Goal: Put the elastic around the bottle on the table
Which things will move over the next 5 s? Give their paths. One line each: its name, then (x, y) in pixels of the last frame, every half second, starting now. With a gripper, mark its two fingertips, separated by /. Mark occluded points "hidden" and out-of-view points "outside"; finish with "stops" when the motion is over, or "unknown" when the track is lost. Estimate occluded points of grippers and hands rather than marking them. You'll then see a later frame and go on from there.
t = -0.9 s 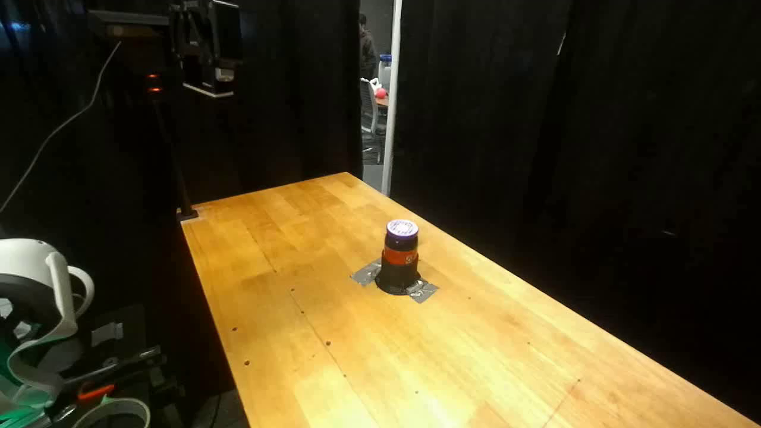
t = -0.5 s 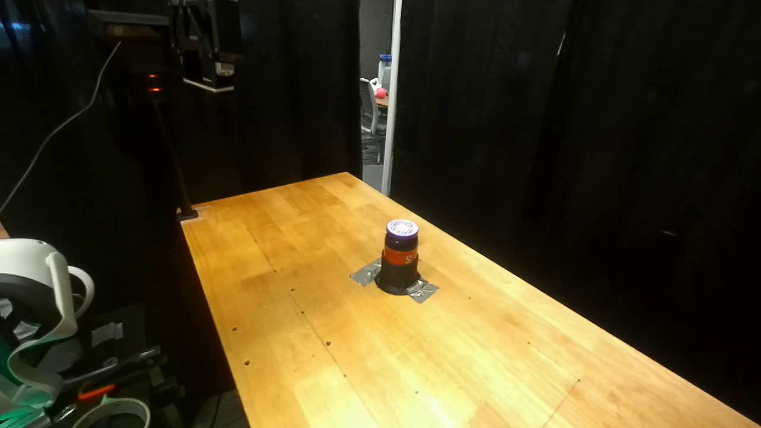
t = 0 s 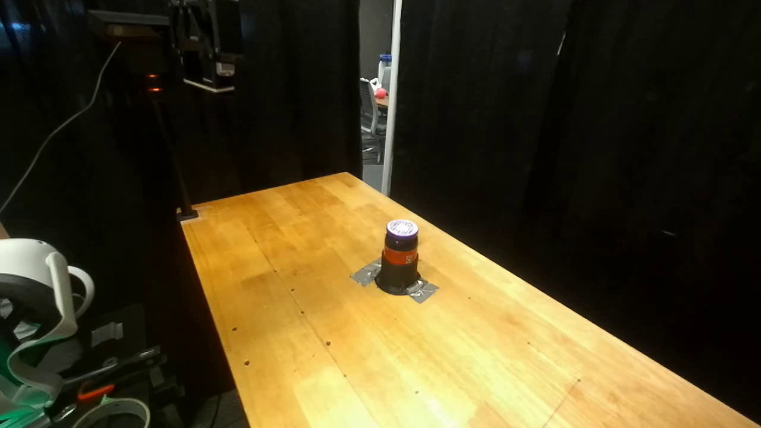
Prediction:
light-colored elastic band: (208, 86) (292, 103) (358, 143) (408, 178) (422, 204) (418, 222) (413, 229) (405, 229) (396, 231) (386, 237) (384, 239)
gripper: (228, 95)/(200, 87) (313, 112)/(279, 104) (396, 152)/(359, 143) (429, 191)/(394, 180) (439, 212)/(407, 203) (434, 231)/(404, 220) (428, 240)/(400, 226) (416, 244)/(392, 225) (405, 244)/(384, 223) (393, 251)/(374, 229) (379, 253)/(368, 238)

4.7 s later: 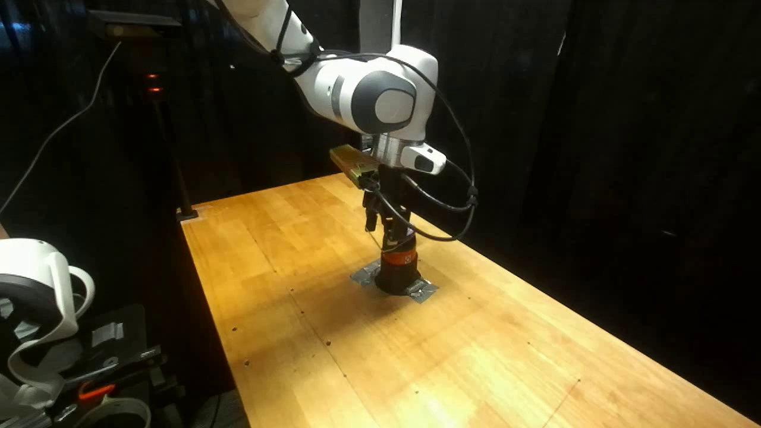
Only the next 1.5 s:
gripper: (387, 253)/(370, 231) (378, 250)/(372, 242) (384, 237)/(383, 236) (391, 228)/(389, 228)

